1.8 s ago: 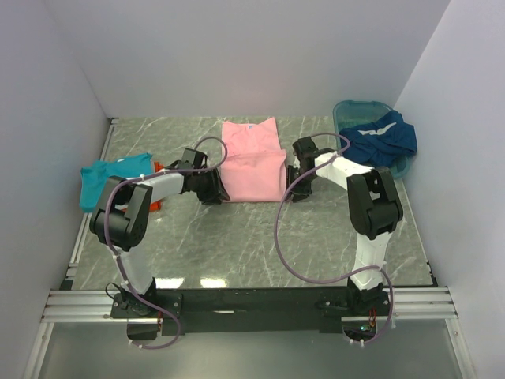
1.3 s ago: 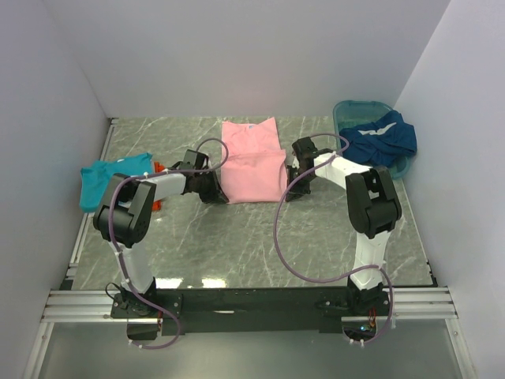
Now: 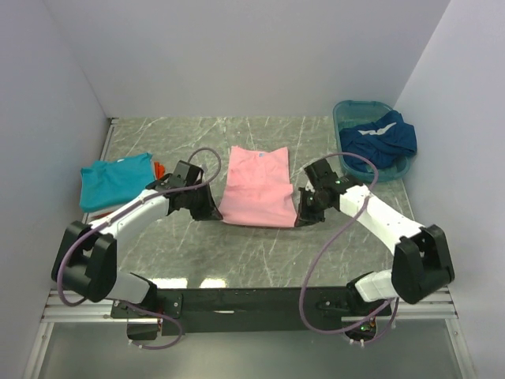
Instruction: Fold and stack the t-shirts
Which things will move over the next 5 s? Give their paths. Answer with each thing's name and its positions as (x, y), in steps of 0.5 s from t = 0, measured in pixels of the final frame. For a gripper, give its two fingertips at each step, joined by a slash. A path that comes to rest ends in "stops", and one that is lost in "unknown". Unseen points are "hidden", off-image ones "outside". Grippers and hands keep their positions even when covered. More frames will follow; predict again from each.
pink t-shirt: (258, 189) (258, 204) (259, 205) (261, 200) (261, 190) (261, 185) stops
robot's left gripper: (221, 217)/(221, 217) (218, 231)/(218, 231) (221, 206)/(221, 206) (225, 188)/(225, 188) (228, 178)/(228, 178) (213, 166)/(229, 152) (216, 188)/(232, 175) (223, 192)/(240, 181) (221, 185)/(237, 176) (227, 175)/(238, 169) (235, 171)/(235, 171)
robot's right gripper: (296, 225)/(296, 225) (301, 236)/(301, 236) (302, 214)/(302, 214) (299, 190)/(299, 190) (297, 173)/(297, 173) (280, 146)/(299, 150) (284, 163)/(301, 166) (283, 177)/(294, 179) (283, 175)/(295, 178) (288, 175)/(298, 178) (290, 173)/(290, 173)

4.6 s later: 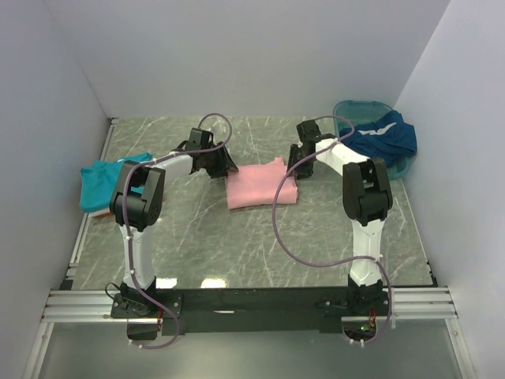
robot's left gripper: (229, 174)/(238, 169) (235, 171)/(235, 171) (234, 170)/(234, 170) (230, 166)/(230, 166) (226, 168)/(226, 168) (223, 168)/(223, 168) (221, 171)/(229, 167) (211, 174)/(227, 165) (214, 183)/(229, 174) (219, 186)/(233, 176) (225, 181)/(238, 173)
robot's right gripper: (288, 176)/(297, 178) (290, 173)/(290, 173) (290, 164)/(290, 164) (287, 160)/(287, 160) (281, 153)/(281, 153) (278, 156)/(278, 156) (272, 155)/(281, 157) (275, 150)/(288, 152) (256, 170)/(268, 172) (253, 184)/(264, 186) (253, 184)/(264, 186)

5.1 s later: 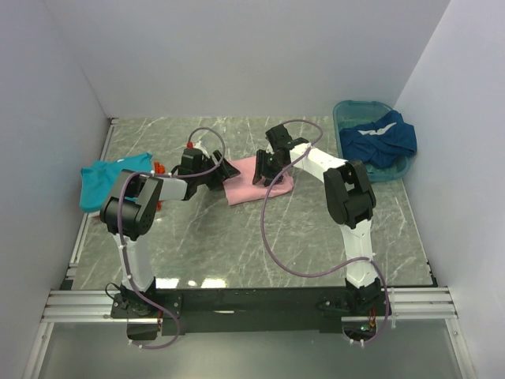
pink t-shirt: (256, 178) (255, 177) (234, 180) (209, 185) (179, 181) (166, 167) (145, 163) (138, 161) (131, 162) (128, 170) (122, 177)
robot's left gripper: (228, 181)/(239, 173) (234, 179)/(234, 179) (212, 177)/(212, 177) (190, 172)/(190, 172) (171, 162)/(171, 162) (156, 148)/(156, 148) (132, 144)/(132, 144) (123, 144)/(123, 144) (115, 147)/(115, 147) (105, 156)/(105, 156) (96, 167)/(96, 167)
robot's right gripper: (253, 184)/(264, 186) (252, 184)/(264, 186) (259, 180)/(273, 182) stops

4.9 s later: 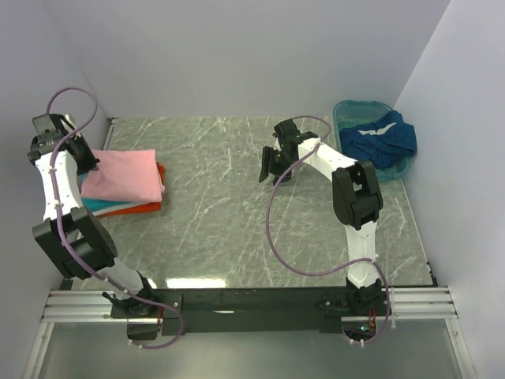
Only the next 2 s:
robot's left gripper: (96, 167)/(96, 167) (73, 179)/(94, 167) (70, 160)/(96, 144) (164, 156)/(190, 149) (202, 163)/(227, 158)
robot's right gripper: (260, 181)/(273, 183) (262, 184)/(276, 186) (269, 175)/(283, 177) (283, 173)/(298, 175) (296, 184)/(311, 186)

